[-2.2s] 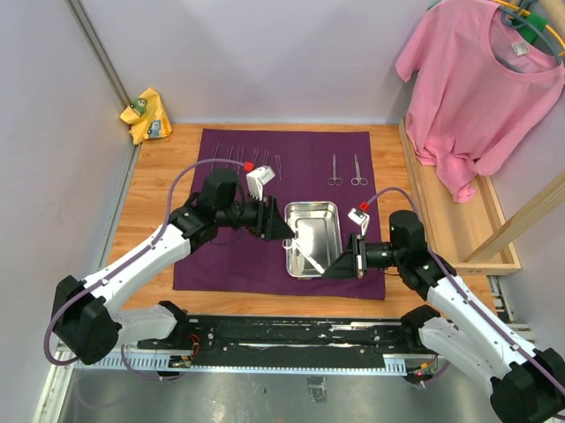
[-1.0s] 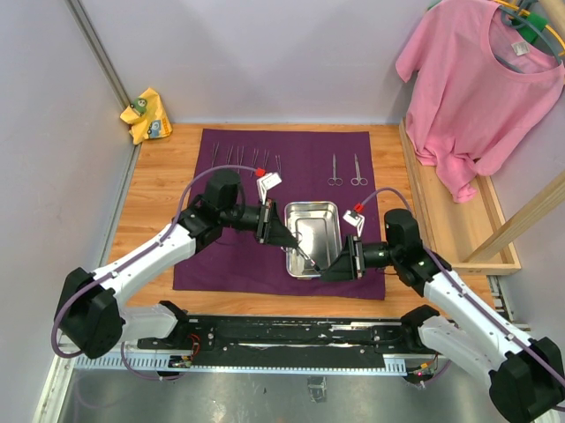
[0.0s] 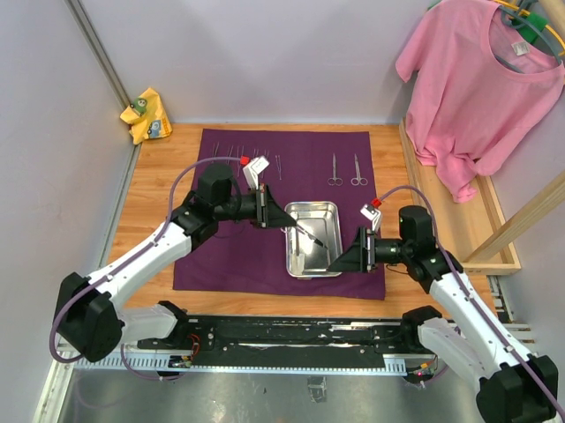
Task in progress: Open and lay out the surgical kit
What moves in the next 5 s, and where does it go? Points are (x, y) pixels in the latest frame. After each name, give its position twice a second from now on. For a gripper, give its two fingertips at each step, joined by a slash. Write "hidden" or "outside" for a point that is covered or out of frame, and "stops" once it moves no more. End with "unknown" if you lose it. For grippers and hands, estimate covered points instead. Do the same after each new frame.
steel scissors: (303, 233) (303, 227) (297, 224) (291, 220) (285, 213) (283, 210) (284, 208) (285, 210) (290, 208) (297, 211) (301, 222)
robot's left gripper: (295, 222)/(295, 222) (294, 217)/(294, 217) (290, 215)/(290, 215) (282, 216)/(282, 216) (274, 212)/(274, 212) (273, 210)/(273, 210) (273, 210)/(273, 210) (275, 214)/(275, 214) (276, 215)/(277, 214) (284, 227)/(291, 224) (282, 238)/(288, 237)
robot's right gripper: (329, 268)/(335, 269) (328, 265)/(334, 268) (324, 246)/(330, 252) (304, 228)/(309, 234) (297, 218)/(302, 225) (294, 210)/(295, 215) (294, 206)/(294, 209) (296, 205)/(295, 208) (295, 202)/(295, 202) (301, 203)/(301, 203) (304, 215)/(304, 215)

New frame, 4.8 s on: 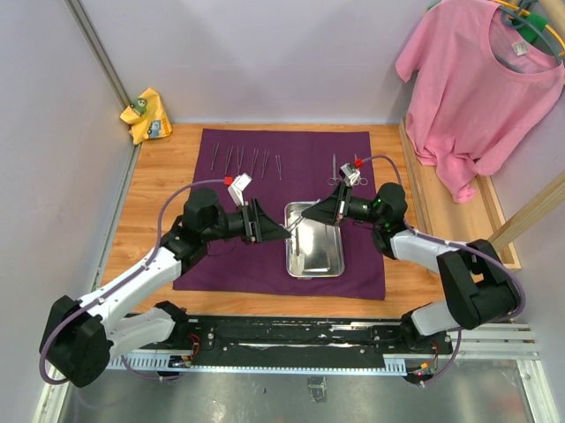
steel scissors: (300, 219) (301, 226) (303, 217) (309, 198) (310, 189) (312, 179) stops
robot's left gripper: (282, 235)/(290, 234) (287, 240)/(288, 239) (291, 231)/(291, 231) (313, 182)/(313, 182) (310, 180)/(310, 180) (310, 182)/(310, 182) (297, 186)/(314, 176) (302, 176)/(327, 172) (299, 199)/(323, 194) (303, 193)/(326, 189) (298, 189)/(321, 188)
robot's right gripper: (302, 213)/(302, 213) (304, 220)/(304, 220) (313, 208)/(314, 213) (341, 208)/(351, 215) (341, 212)/(353, 219) (341, 211)/(353, 218) (338, 211)/(354, 221) (315, 198)/(342, 200) (318, 206)/(348, 212) (321, 200)/(352, 206) (316, 198)/(348, 203)

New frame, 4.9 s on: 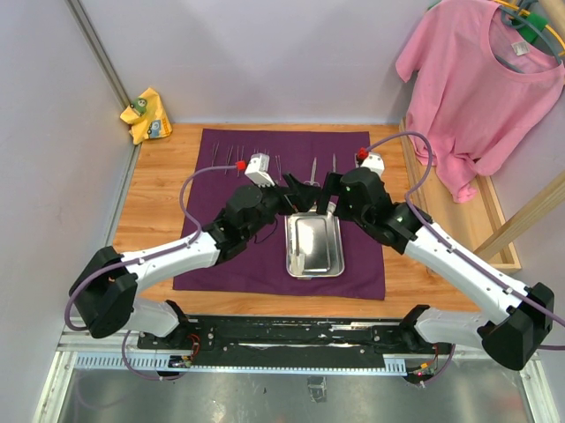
robot's left gripper: (299, 191)/(322, 189) (295, 185)/(319, 185) (303, 173)/(326, 173) (308, 173)/(330, 173) (304, 178)/(325, 177) (312, 190)/(333, 190) (274, 150)/(301, 144) (288, 164)/(301, 164) (298, 170)/(317, 171) (298, 178)/(314, 179) (301, 177)/(313, 178)
robot's right gripper: (317, 200)/(348, 205) (313, 195)/(345, 200) (321, 183)/(353, 190) (326, 182)/(359, 190) (318, 183)/(351, 190) (334, 191)/(365, 196) (343, 190)/(377, 194) (355, 201)/(376, 203) (352, 207)/(372, 209) (348, 210)/(366, 210) (348, 210)/(363, 211)

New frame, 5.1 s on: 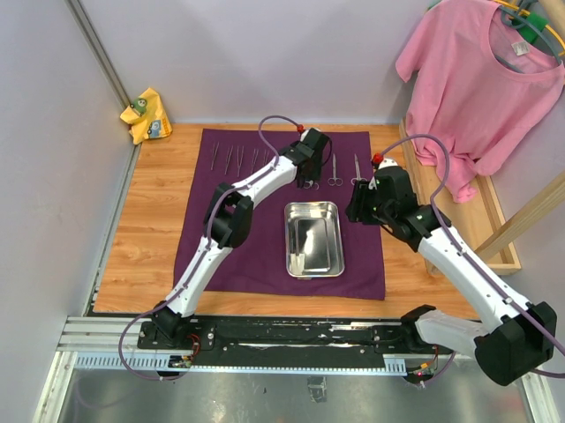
robot's left gripper: (302, 176)/(314, 176) (303, 172)/(312, 172) (299, 172)/(313, 172) (321, 173)/(326, 174) (315, 171)/(319, 172) (314, 174)/(318, 175) (312, 171)/(316, 171) (312, 158)/(327, 160) (251, 196)/(278, 194) (230, 218)/(259, 215) (231, 223)/(260, 220)
robot's right gripper: (347, 210)/(362, 211) (349, 210)/(361, 211) (346, 216)/(357, 217) (347, 216)/(355, 217) (347, 216)/(355, 217) (345, 219)/(352, 219) (343, 219)/(350, 220) (335, 228)/(343, 227) (311, 256)/(318, 255) (299, 269)/(308, 268) (302, 261)/(303, 261)

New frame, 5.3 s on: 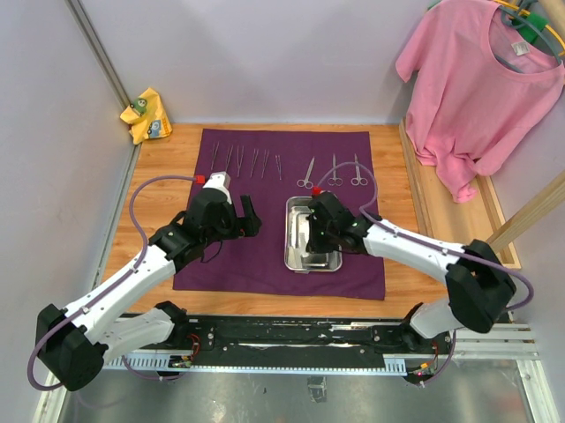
small white packet: (305, 247) (337, 230) (355, 220) (352, 221) (350, 221) hidden hidden hidden hidden (350, 221) (350, 221)
robot's right gripper: (308, 249)/(308, 249) (352, 223)/(352, 223) (357, 223)/(358, 223) (354, 221)/(361, 221) (312, 235)/(321, 234) (294, 256)/(306, 253) (295, 256)/(302, 255) (302, 252)/(302, 252) (297, 246)/(303, 244) (292, 259)/(303, 257) (299, 256)/(299, 256)

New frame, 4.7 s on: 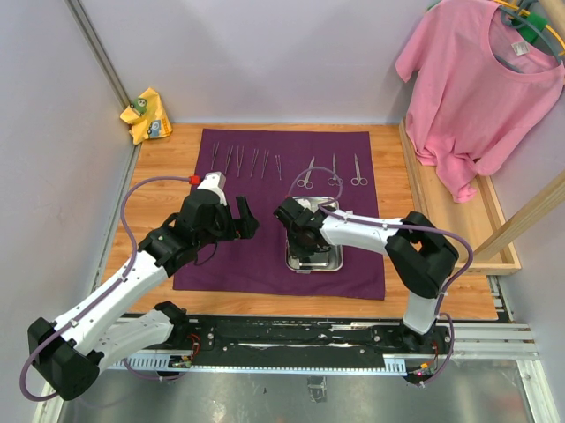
small white packet: (294, 256) (296, 257) (296, 256) (296, 256) (298, 254) (303, 244) (335, 227) (364, 222) hidden hidden hidden
robot's right gripper: (296, 257)/(298, 256) (301, 250)/(302, 250) (296, 246)/(302, 244) (296, 254)/(301, 253) (298, 253)/(298, 253) (300, 242)/(300, 242) (357, 210)/(357, 210) (368, 219)/(368, 219) (368, 217)/(372, 217) (341, 211)/(351, 209) (302, 252)/(320, 248)

